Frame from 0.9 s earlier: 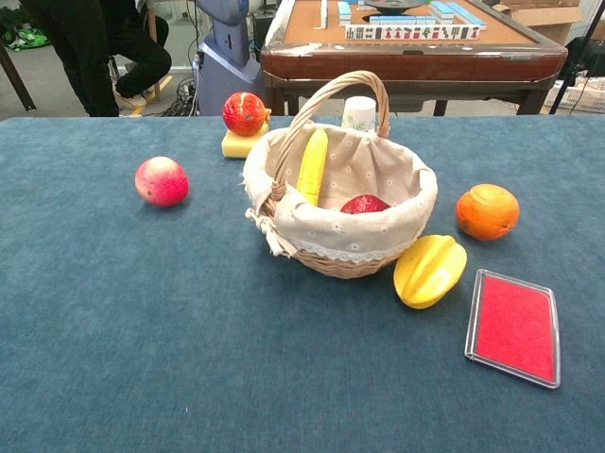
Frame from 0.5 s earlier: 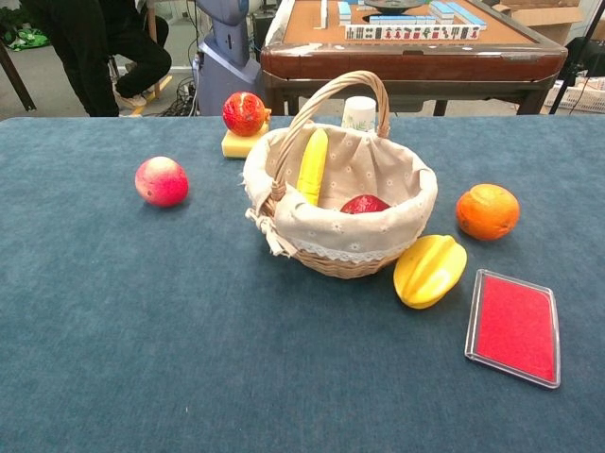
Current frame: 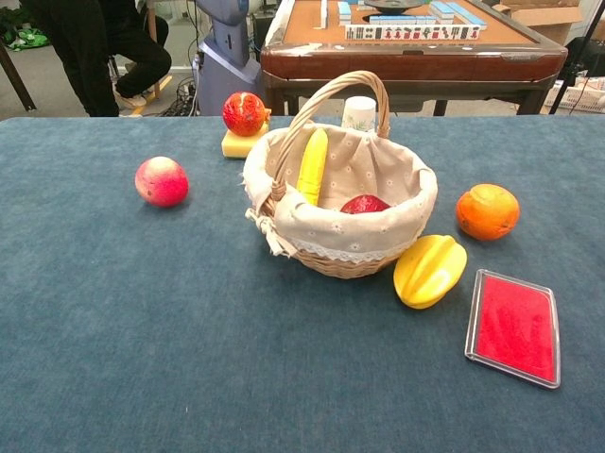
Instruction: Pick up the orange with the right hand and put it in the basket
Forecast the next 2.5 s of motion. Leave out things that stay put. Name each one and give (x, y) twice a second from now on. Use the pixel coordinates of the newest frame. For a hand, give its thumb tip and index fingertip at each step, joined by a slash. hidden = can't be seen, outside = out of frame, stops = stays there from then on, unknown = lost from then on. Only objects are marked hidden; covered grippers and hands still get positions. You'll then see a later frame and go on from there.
orange: (488, 212) (488, 212) (488, 212) (492, 165) (454, 147) (364, 171)
five-fingered robot hand: outside (549, 230)/(493, 147) (506, 232)/(468, 186) (512, 188)/(472, 134) (476, 172)/(433, 107) (477, 155)/(432, 69)

